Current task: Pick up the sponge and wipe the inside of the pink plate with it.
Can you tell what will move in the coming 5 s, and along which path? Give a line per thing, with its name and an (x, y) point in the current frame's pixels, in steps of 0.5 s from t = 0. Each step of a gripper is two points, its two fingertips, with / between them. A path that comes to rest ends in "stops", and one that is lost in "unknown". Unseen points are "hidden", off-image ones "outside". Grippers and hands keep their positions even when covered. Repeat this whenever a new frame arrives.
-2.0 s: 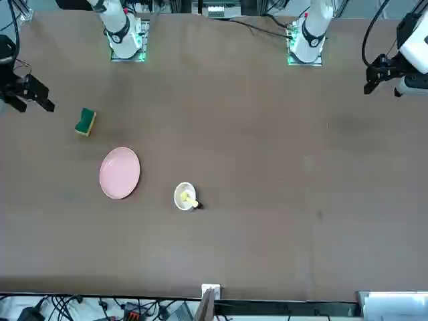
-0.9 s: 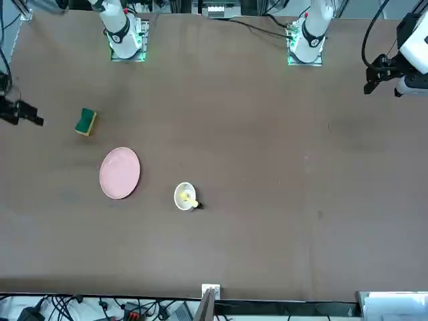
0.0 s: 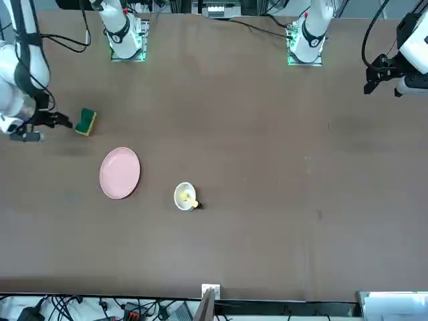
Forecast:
green and yellow sponge: (86, 122) (86, 122) (86, 122) (86, 122) (86, 122) (86, 121) (86, 122) (84, 126) (94, 139) (112, 158) (120, 170)
left gripper: (72, 126)/(53, 126) (83, 115)/(70, 114) (87, 117)/(76, 117) (91, 119)/(82, 120) (95, 121)/(88, 123) (93, 120)/(88, 122) (92, 120)/(88, 122) (89, 122)/(86, 124) (98, 136)/(94, 138) (117, 157)/(113, 159) (125, 170)/(121, 172)

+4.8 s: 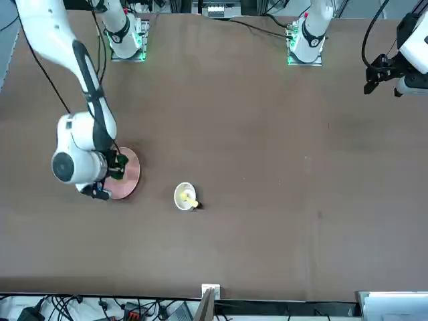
green and yellow sponge: (119, 167) (122, 172) (120, 169) (116, 166) (112, 167) (112, 172) (118, 176) (126, 177) (131, 174) (130, 170) (128, 165)
left gripper: (124, 167)/(120, 169) (126, 172)/(122, 174) (124, 169)/(120, 171) (120, 166)/(116, 168) (117, 167)/(113, 169) (118, 171)/(114, 173) (125, 175)/(121, 177) (133, 175)/(129, 177) (137, 173)/(133, 175) (136, 169)/(131, 171) (133, 165)/(128, 167)

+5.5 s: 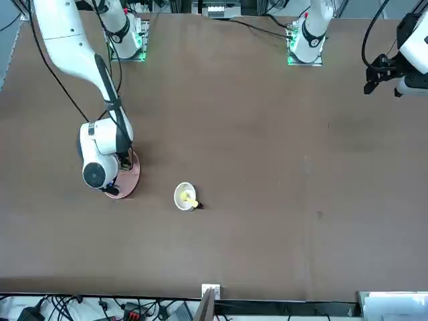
green and yellow sponge: (126, 160) (120, 160) (115, 163) (112, 170) (116, 176) (125, 178) (132, 172) (132, 164) (127, 160) (120, 161) (112, 169)
left gripper: (130, 161)/(125, 162) (124, 161)/(120, 162) (119, 163)/(115, 165) (117, 169)/(113, 171) (121, 175)/(117, 177) (130, 176)/(126, 178) (137, 171)/(133, 173) (137, 164)/(133, 166) (131, 160)/(127, 162) (124, 161)/(120, 163) (117, 168)/(113, 170)

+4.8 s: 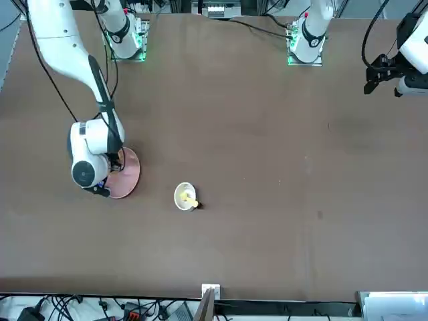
green and yellow sponge: (115, 163) (109, 174) (110, 183) (94, 173) (75, 161) (72, 145) (77, 129) (75, 121) stops
left gripper: (120, 162)/(116, 165) (115, 173)/(111, 175) (117, 182)/(113, 184) (98, 173)/(94, 175) (80, 160)/(76, 162) (77, 144)/(73, 146) (81, 126)/(78, 128) (80, 117)/(76, 120) (83, 118)/(76, 120) (65, 126)/(50, 126) (49, 123)/(24, 126)

